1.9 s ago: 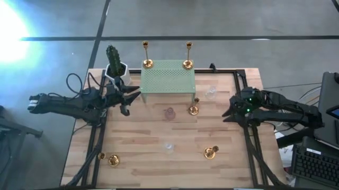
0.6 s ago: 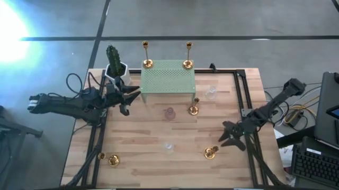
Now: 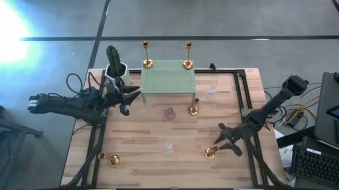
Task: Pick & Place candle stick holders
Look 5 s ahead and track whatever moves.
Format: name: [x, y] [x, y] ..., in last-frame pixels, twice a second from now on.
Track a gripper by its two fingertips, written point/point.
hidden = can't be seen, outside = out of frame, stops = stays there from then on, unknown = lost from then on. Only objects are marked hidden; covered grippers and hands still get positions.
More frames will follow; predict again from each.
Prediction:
short gold candlestick: [211, 153] [211, 155] [210, 150] [201, 129] [190, 100] [183, 78] [180, 70] [180, 69] [180, 70] [180, 68] [180, 67]
robot's right gripper: [216, 150]/[214, 145] [211, 155]/[209, 151] [207, 149]/[207, 149] [200, 125]/[200, 125] [187, 95]/[187, 94] [178, 74]/[178, 74] [177, 66]/[177, 66] [178, 70]/[178, 70] [181, 66]/[181, 66] [177, 67]/[177, 67] [178, 64]/[178, 64]

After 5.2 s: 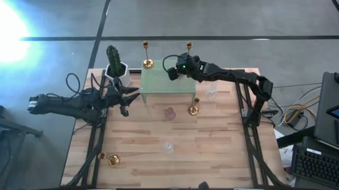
robot's right gripper: [177, 64]/[178, 64] [178, 62]/[178, 62] [178, 62]/[178, 62] [177, 62]/[177, 62] [177, 63]/[177, 63] [177, 64]/[178, 63] [175, 65]/[180, 62] [176, 65]/[181, 62] [180, 69]/[184, 66] [187, 82]/[190, 78] [202, 100]/[205, 96]

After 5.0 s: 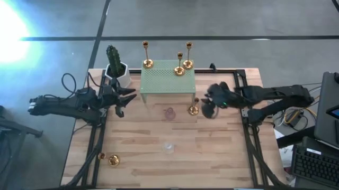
clear glass candle holder: hidden hidden hidden [211, 93] [211, 93] [211, 93] [211, 93] [211, 92] [211, 92] [214, 88] [209, 84]
robot's right gripper: [202, 100]/[205, 96] [215, 102]/[218, 100] [212, 99]/[214, 98] [212, 103]/[215, 102] [211, 101]/[219, 97] [212, 100]/[219, 97] [208, 93]/[215, 90] [205, 91]/[211, 89] [209, 88]/[212, 87] [209, 84]/[212, 83] [205, 80]/[207, 78]

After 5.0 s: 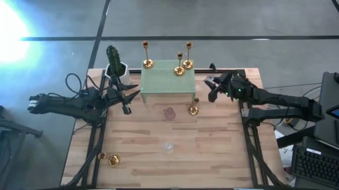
clear glass candle holder: [209, 84] [194, 82] [189, 79] stops
robot's right gripper: [205, 80]/[207, 78] [191, 80]/[192, 77] [186, 78]/[187, 75] [185, 76]/[187, 73] [186, 75]/[188, 72] [185, 77]/[189, 70] [189, 77]/[194, 68] [200, 81]/[204, 71] [202, 103]/[201, 91] [204, 122]/[202, 110] [202, 139]/[201, 126]

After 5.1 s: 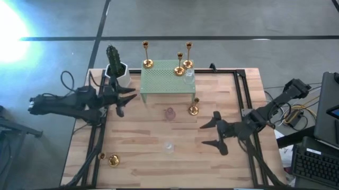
robot's left gripper: [136, 90]/[137, 95] [125, 105]/[126, 108] [110, 127]/[111, 129] [95, 138]/[96, 141] [94, 152]/[95, 154] [97, 161]/[98, 163] [101, 161]/[102, 163] [105, 160]/[105, 162] [106, 162]/[107, 164] [108, 159]/[109, 162] [105, 156]/[107, 159]
robot's right gripper: [202, 142]/[200, 128] [196, 145]/[195, 132] [196, 145]/[195, 132] [195, 142]/[195, 128] [198, 135]/[198, 121] [200, 133]/[200, 118] stops

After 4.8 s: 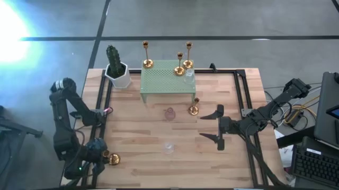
tall gold candlestick: [111, 157] [111, 157] hidden hidden hidden hidden [236, 103] stops
short gold candlestick: [194, 108] [194, 108] [198, 104] [206, 98] [211, 93] stops
robot's left gripper: [108, 159]/[109, 162] [106, 152]/[108, 156] [107, 152]/[108, 155] [110, 152]/[110, 152] [113, 149]/[113, 149] [126, 135]/[126, 136] [127, 123]/[129, 128] [128, 118]/[131, 124] stops
robot's right gripper: [200, 133]/[200, 119] [200, 133]/[200, 119] [200, 133]/[200, 119] [200, 133]/[200, 119] [200, 133]/[200, 119] [206, 118]/[211, 107] [222, 104]/[230, 96] [225, 102]/[236, 99] [226, 105]/[237, 103] [227, 112]/[237, 110] [230, 111]/[239, 109]

